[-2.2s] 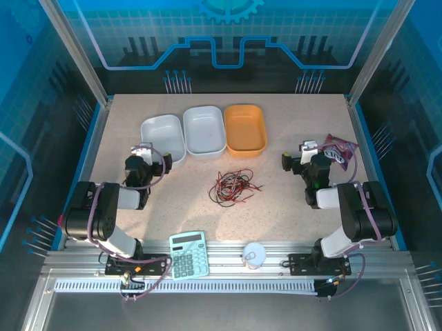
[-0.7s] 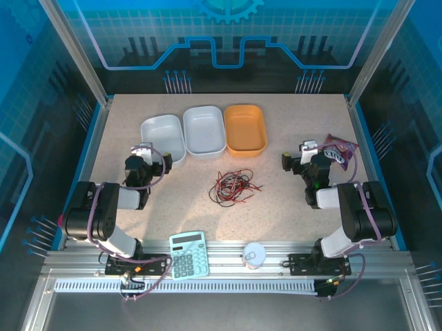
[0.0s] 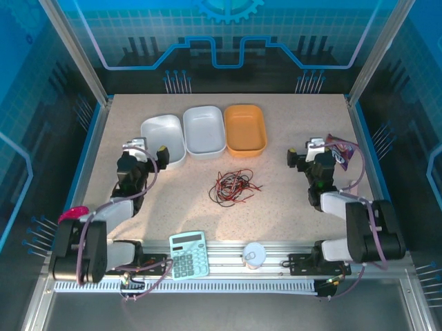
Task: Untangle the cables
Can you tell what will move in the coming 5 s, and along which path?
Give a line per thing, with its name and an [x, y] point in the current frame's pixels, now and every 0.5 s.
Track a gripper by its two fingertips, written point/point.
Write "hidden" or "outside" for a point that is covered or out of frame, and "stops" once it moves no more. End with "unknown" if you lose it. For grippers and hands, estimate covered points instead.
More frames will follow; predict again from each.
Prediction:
short red cable: [229, 181] [229, 181] [229, 181] [229, 181] [229, 181] [229, 180] [229, 178] [231, 174] [229, 166] [227, 157] [199, 134]
robot's left gripper: [139, 148]/[163, 147] [154, 150]/[175, 146] [196, 176]/[217, 176] [206, 178]/[220, 177] [214, 179]/[223, 178] [218, 178]/[219, 178] [227, 175]/[227, 175] [230, 171]/[230, 171] [226, 161]/[226, 161] [220, 154]/[220, 154] [192, 129]/[192, 129]
robot's right gripper: [294, 149]/[318, 148] [288, 146]/[314, 148] [262, 163]/[287, 163] [243, 173]/[260, 172] [239, 175]/[251, 175] [235, 178]/[248, 177] [230, 178]/[250, 175] [233, 183]/[254, 182] [240, 186]/[261, 184] [239, 179]/[260, 176] [237, 177]/[261, 174]

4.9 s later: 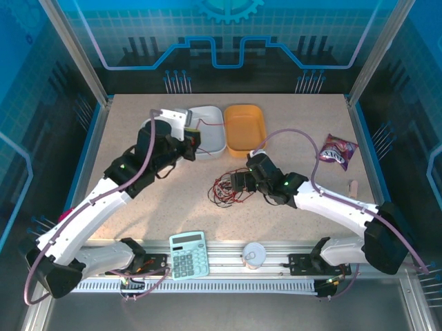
short red cable: [204, 136] [167, 120] [163, 131] [163, 137] [163, 143] stops
robot's left gripper: [199, 133]/[199, 133] [165, 116]/[165, 116] [163, 122]/[163, 122] [158, 137]/[158, 137] [162, 138]/[165, 137] [156, 139]/[172, 133] [149, 135]/[171, 127] [181, 166]/[201, 161] [200, 181]/[212, 175] [211, 183]/[220, 179] [215, 184]/[219, 182]
robot's right gripper: [236, 178]/[260, 174] [240, 175]/[264, 172] [242, 176]/[267, 173] [243, 176]/[268, 173] [243, 176]/[268, 173] [246, 175]/[272, 173] [247, 174]/[272, 172] [246, 173]/[272, 172] [252, 175]/[278, 175] stops

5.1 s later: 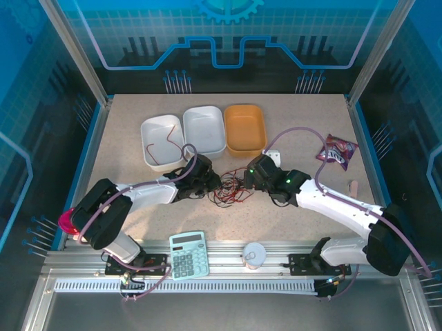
red cable: [230, 185] [228, 186] [228, 184] [230, 179] [231, 174] [229, 164] [220, 150] [211, 135] [193, 133] [174, 131] [163, 132]
robot's left gripper: [216, 183]/[219, 182] [218, 180]/[218, 180] [218, 179]/[218, 179] [228, 175]/[228, 175] [235, 163]/[235, 163] [230, 152]/[230, 152] [227, 136]/[227, 136] [211, 121]/[211, 121] [174, 101]/[174, 101] [163, 104]/[163, 104] [165, 115]/[165, 115]
robot's right gripper: [251, 176]/[277, 176] [250, 174]/[276, 175] [248, 172]/[273, 173] [247, 176]/[272, 176] stops

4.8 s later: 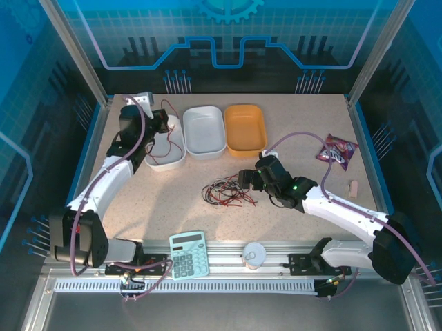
red cable: [163, 130] [164, 134] [165, 142] stops
robot's left gripper: [163, 111]/[163, 111] [165, 118]/[165, 118] [161, 128]/[161, 128] [164, 131]/[164, 131] [156, 134]/[167, 129] [157, 129]/[170, 126] [175, 134]/[185, 133] [181, 140]/[181, 140] [169, 135]/[169, 135] [169, 140]/[174, 140] [159, 132]/[178, 129]

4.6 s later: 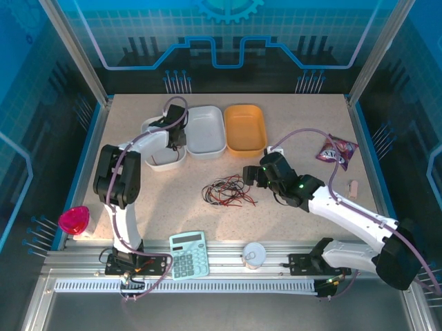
red cable: [233, 191] [233, 191] [233, 191] [233, 191] [233, 191] [233, 191] [235, 191] [240, 190] [249, 185] [252, 178] [251, 174]
tangle of black, white and red cables: [225, 192] [225, 192] [225, 192] [225, 192] [225, 192] [225, 192] [226, 192] [229, 191] [237, 188] [240, 187] [241, 187]
robot's left gripper: [168, 139]/[176, 139] [159, 134]/[183, 130] [200, 163]/[223, 168] [229, 166]/[240, 170] [229, 172]/[236, 175] [229, 175]/[235, 177] [231, 178]/[232, 178] [241, 176]/[241, 176] [254, 171]/[254, 171] [262, 162]/[262, 162] [261, 161]/[261, 161]
robot's right gripper: [249, 170]/[274, 171] [250, 171]/[276, 170] [266, 167]/[291, 171] [273, 171]/[297, 179] [276, 174]/[300, 182] [277, 175]/[300, 183] [276, 175]/[300, 183] [270, 174]/[293, 182] [267, 176]/[289, 183] [259, 178]/[280, 184] [257, 179]/[279, 184]

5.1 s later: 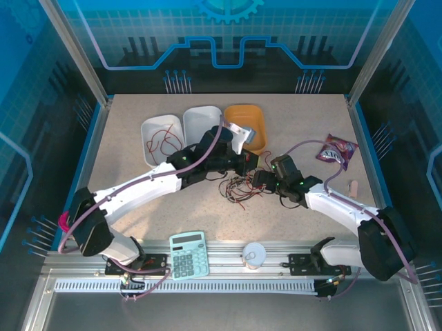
red cable: [251, 173] [247, 166] [219, 150] [181, 135] [169, 133] [164, 134] [161, 136] [163, 139] [166, 141] stops
robot's left gripper: [259, 159]/[259, 159] [243, 154]/[243, 154] [212, 138]/[212, 138] [170, 120]/[170, 120] [153, 105]/[153, 105] [147, 101]/[147, 101] [146, 108]/[146, 108] [149, 115]/[149, 115] [161, 124]/[161, 124] [161, 134]/[162, 134] [155, 139]/[165, 135]

